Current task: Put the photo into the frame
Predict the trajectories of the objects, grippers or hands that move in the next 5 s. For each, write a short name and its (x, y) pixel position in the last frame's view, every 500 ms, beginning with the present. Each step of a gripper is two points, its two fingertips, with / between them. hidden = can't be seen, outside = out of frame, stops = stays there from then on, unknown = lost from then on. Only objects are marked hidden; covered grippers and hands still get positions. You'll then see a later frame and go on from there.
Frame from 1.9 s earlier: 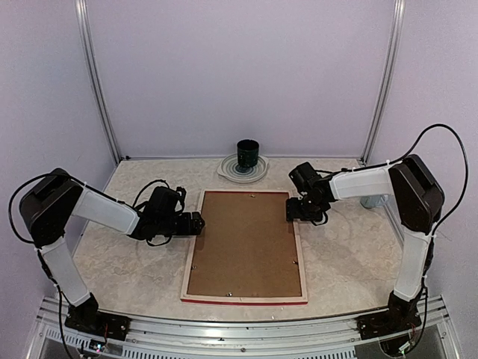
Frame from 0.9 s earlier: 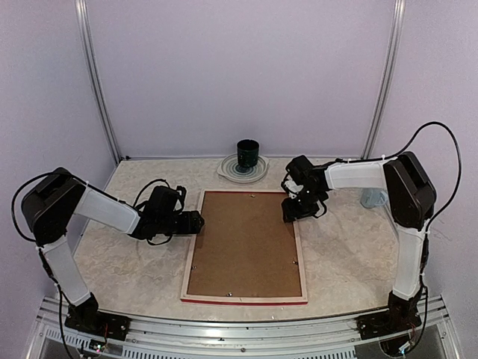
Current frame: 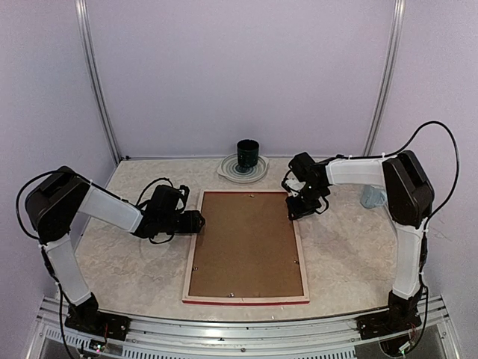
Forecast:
robot's left gripper: (187, 223)/(204, 223) (188, 222)/(204, 222) (188, 221)/(202, 221) (191, 217)/(201, 217) (195, 215)/(200, 215) (195, 214)/(200, 214) (196, 214)/(200, 214) (196, 214)/(200, 213) (196, 213)/(200, 213) (195, 213)/(200, 213) (179, 217)/(201, 216)
robot's right gripper: (290, 219)/(296, 217) (286, 217)/(298, 214) (284, 213)/(298, 208) (286, 217)/(298, 211) (287, 218)/(297, 212) (286, 220)/(296, 214) (288, 220)/(294, 216) (286, 221)/(295, 216) (288, 222)/(295, 218) (285, 224)/(296, 217) (279, 215)/(297, 205)

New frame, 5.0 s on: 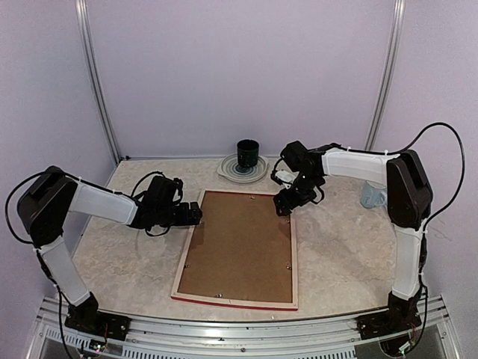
wooden picture frame with brown backing: (242, 239) (242, 239) (242, 239) (242, 239) (242, 239) (241, 242) (240, 243) (240, 243) (241, 242) (238, 242) (230, 243)
robot's left gripper: (177, 216)/(201, 214) (181, 233)/(208, 233) (183, 291)/(210, 300) (180, 310)/(207, 320) (180, 300)/(208, 307) (183, 292)/(211, 296) (178, 291)/(205, 295) (171, 311)/(199, 317) (174, 296)/(203, 298) (163, 281)/(191, 279) (150, 272)/(178, 268)
robot's right gripper: (279, 214)/(297, 204) (285, 190)/(308, 185) (274, 175)/(294, 172) (270, 182)/(289, 180) (269, 191)/(286, 188) (271, 199)/(285, 197) (273, 200)/(288, 197) (273, 199)/(288, 197) (275, 202)/(290, 199) (277, 209)/(293, 207) (273, 218)/(290, 214)

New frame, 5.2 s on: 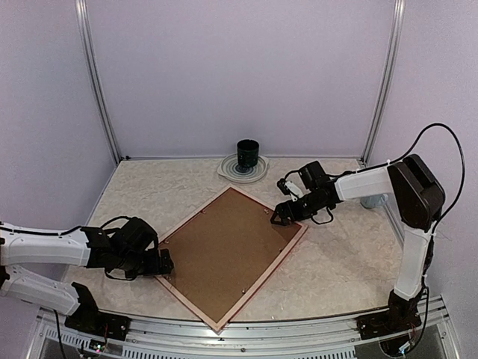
wooden picture frame with brown backing: (225, 244) (222, 248) (225, 249) (238, 242) (249, 236) (253, 232) stops
robot's left gripper: (145, 269)/(173, 265) (140, 266)/(168, 263) (142, 258)/(170, 253) (166, 233)/(193, 229) (188, 208)/(213, 203) (181, 202)/(206, 195) (177, 229)/(204, 225) (179, 227)/(205, 225) (181, 225)/(205, 222) stops
robot's right gripper: (271, 222)/(288, 218) (272, 235)/(289, 229) (276, 246)/(295, 240) (291, 252)/(314, 247) (297, 255)/(322, 252) (306, 241)/(331, 243) (309, 232)/(332, 232) (312, 234)/(330, 234) (312, 235)/(326, 235) (313, 235)/(322, 235) (314, 235)/(322, 234)

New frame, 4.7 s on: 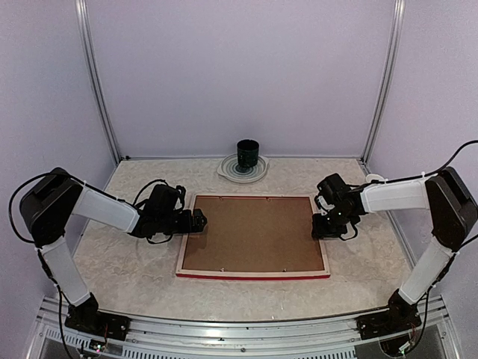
robot's right gripper: (313, 235)/(322, 235) (315, 235)/(322, 234) (312, 234)/(318, 233) (309, 234)/(320, 232) (308, 233)/(327, 229) (317, 232)/(336, 227) (311, 233)/(327, 228) (312, 235)/(326, 230) (310, 236)/(324, 231) (312, 236)/(319, 234) (312, 236)/(318, 235)

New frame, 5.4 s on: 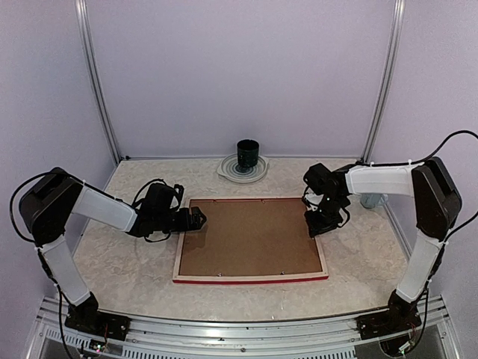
robot's left gripper: (182, 223)/(205, 219) (182, 223)/(205, 219) (182, 223)/(205, 219) (182, 223)/(205, 219) (182, 223)/(205, 219) (182, 223)/(205, 219) (176, 225)/(200, 221) (168, 223)/(191, 220) (173, 224)/(191, 222) (178, 223)/(190, 222) (183, 223)/(188, 223)

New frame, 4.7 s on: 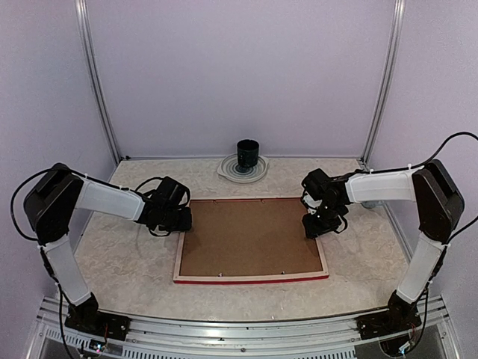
robot's left gripper: (182, 224)/(190, 223) (182, 223)/(188, 223) (181, 222)/(192, 221) (168, 208)/(194, 204) (171, 207)/(199, 206) (171, 223)/(196, 222) (176, 224)/(193, 223) (179, 223)/(192, 223) (182, 223)/(189, 222) (183, 222)/(187, 222) (176, 216)/(189, 214)
robot's right gripper: (307, 237)/(319, 232) (307, 237)/(319, 232) (306, 237)/(320, 232) (303, 236)/(324, 229) (310, 222)/(334, 219) (308, 228)/(328, 226) (306, 233)/(324, 232) (304, 235)/(322, 234) (304, 236)/(321, 234) (304, 236)/(321, 235) (309, 230)/(324, 228)

